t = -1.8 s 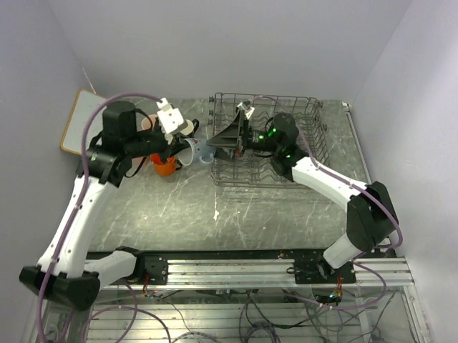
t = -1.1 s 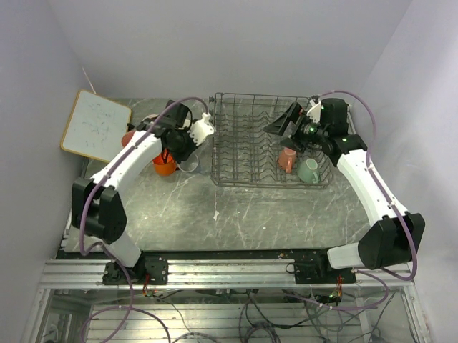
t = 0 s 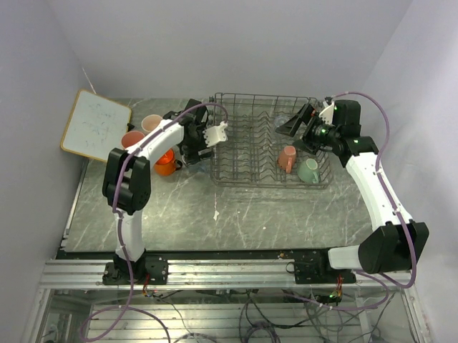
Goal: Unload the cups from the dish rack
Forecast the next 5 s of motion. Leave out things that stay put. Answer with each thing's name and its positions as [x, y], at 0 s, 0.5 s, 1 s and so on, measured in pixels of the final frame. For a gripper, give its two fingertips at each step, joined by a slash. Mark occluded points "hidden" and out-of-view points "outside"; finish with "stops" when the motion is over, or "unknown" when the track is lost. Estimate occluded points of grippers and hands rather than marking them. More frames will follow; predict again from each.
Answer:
small salmon mug: [287, 159] [287, 159] [287, 159] [287, 159] [286, 158] [286, 150] [260, 132] [234, 136] [212, 141] [206, 145] [193, 162]
robot's left gripper: [191, 144]/[195, 164] [188, 123]/[196, 145] [182, 111]/[195, 134] [184, 118]/[198, 141] [184, 120]/[198, 142] [184, 122]/[199, 144] [191, 133]/[202, 157] [194, 127]/[202, 157] [193, 118]/[201, 147] [195, 128]/[196, 130] [191, 149]/[191, 150]
robot's right gripper: [277, 130]/[292, 143] [282, 130]/[300, 143] [280, 149]/[301, 155] [281, 161]/[296, 164] [283, 163]/[286, 163] [283, 155]/[285, 155] [261, 138]/[263, 139] [234, 145]/[234, 146] [217, 151]/[217, 152] [207, 153]/[206, 155] [229, 136]/[237, 148]

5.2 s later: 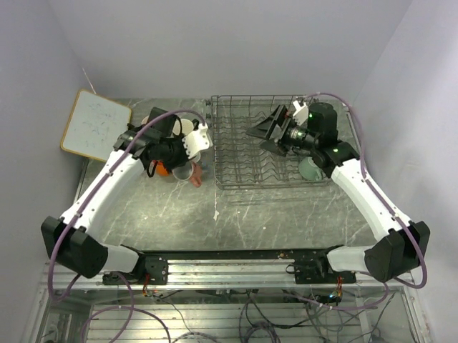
small salmon mug: [187, 173] [181, 189] [182, 188] [183, 187] stops
robot's left gripper: [184, 163]/[185, 164] [177, 180]/[177, 181] [179, 180]/[179, 181] [179, 177]/[182, 186] [179, 155]/[186, 173] [180, 147]/[189, 167] stops
robot's right gripper: [247, 132]/[259, 144] [266, 140]/[285, 152] [279, 145]/[300, 157] [291, 156]/[315, 169] [300, 169]/[324, 181] [309, 162]/[331, 174] [308, 160]/[326, 170] [305, 160]/[322, 170] [301, 166]/[316, 175] [303, 171]/[313, 176] [301, 177]/[310, 181]

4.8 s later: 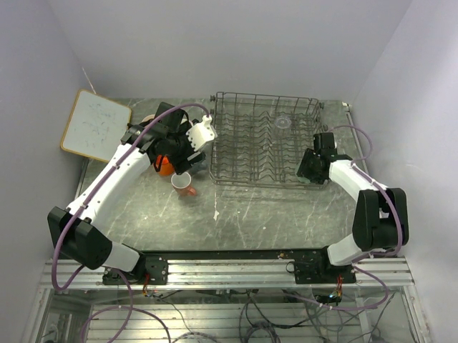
mint green mug: [308, 172] [308, 171] [307, 155] [278, 137] [238, 137] [214, 147] [206, 158] [203, 172] [200, 185] [206, 203] [211, 212]
robot's left gripper: [182, 148]/[191, 168] [182, 148]/[192, 168] [182, 148]/[192, 168] [185, 145]/[195, 168] [191, 133]/[200, 161] [185, 121]/[197, 151] [189, 124]/[197, 152] [192, 141]/[192, 145] [199, 171]/[199, 173] [207, 197]/[207, 199] [210, 202]/[210, 204]
robot's right gripper: [300, 175]/[310, 179] [304, 179]/[307, 180] [304, 164]/[306, 165] [283, 144]/[285, 145] [238, 151]/[239, 152] [217, 162]/[217, 162] [208, 172]/[207, 172] [202, 173]/[200, 175] [258, 126]/[272, 136] [274, 135]/[292, 145] [276, 135]/[295, 146]

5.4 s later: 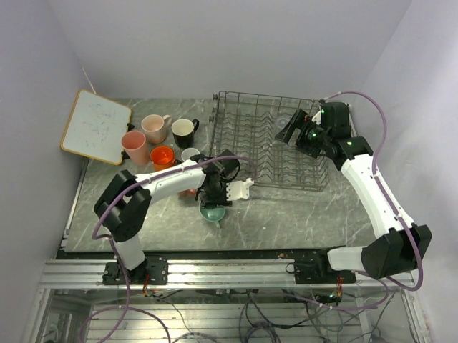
clear glass tumbler: [283, 127] [283, 127] [283, 127] [283, 127] [283, 127] [283, 127] [283, 125] [276, 118] [246, 140] [220, 151] [212, 152]
robot's left gripper: [210, 197]/[210, 209] [214, 175]/[215, 198] [191, 155]/[198, 178] [186, 158]/[194, 182] [185, 159]/[193, 183] [184, 158]/[193, 182] [184, 156]/[194, 180] [189, 143]/[200, 167] [191, 129]/[202, 157] [195, 123]/[205, 152] [202, 137]/[202, 138]
robot's right gripper: [277, 137]/[295, 147] [279, 138]/[300, 147] [273, 118]/[296, 123] [273, 121]/[295, 122] [274, 124]/[295, 125] [276, 125]/[292, 126] [276, 122]/[293, 124] [271, 105]/[289, 109] [245, 130]/[254, 136] [222, 141]/[222, 147] [216, 140]/[213, 147]

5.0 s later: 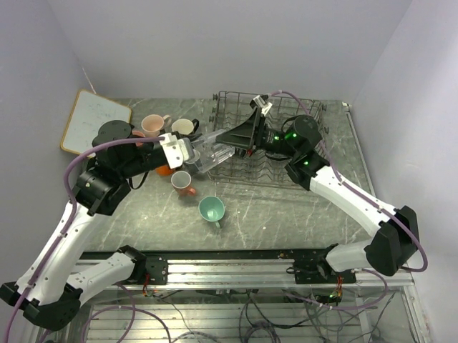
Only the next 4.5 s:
clear glass tumbler: [212, 152] [228, 181] [235, 206] [241, 220] stops
robot's left gripper: [202, 137]/[202, 138] [223, 171]/[223, 172] [238, 204]/[238, 205] [240, 210]/[239, 214] [246, 194]/[239, 217] [199, 117]/[213, 141] [154, 161]/[174, 176] [142, 180]/[165, 187] [137, 184]/[159, 187] [137, 187]/[158, 190]
robot's right gripper: [215, 140]/[213, 147] [263, 122]/[276, 135] [286, 134]/[307, 147] [289, 141]/[310, 153] [291, 142]/[313, 153] [311, 146]/[334, 159] [312, 168]/[336, 179] [320, 178]/[345, 187] [323, 182]/[348, 193] [316, 179]/[342, 186]

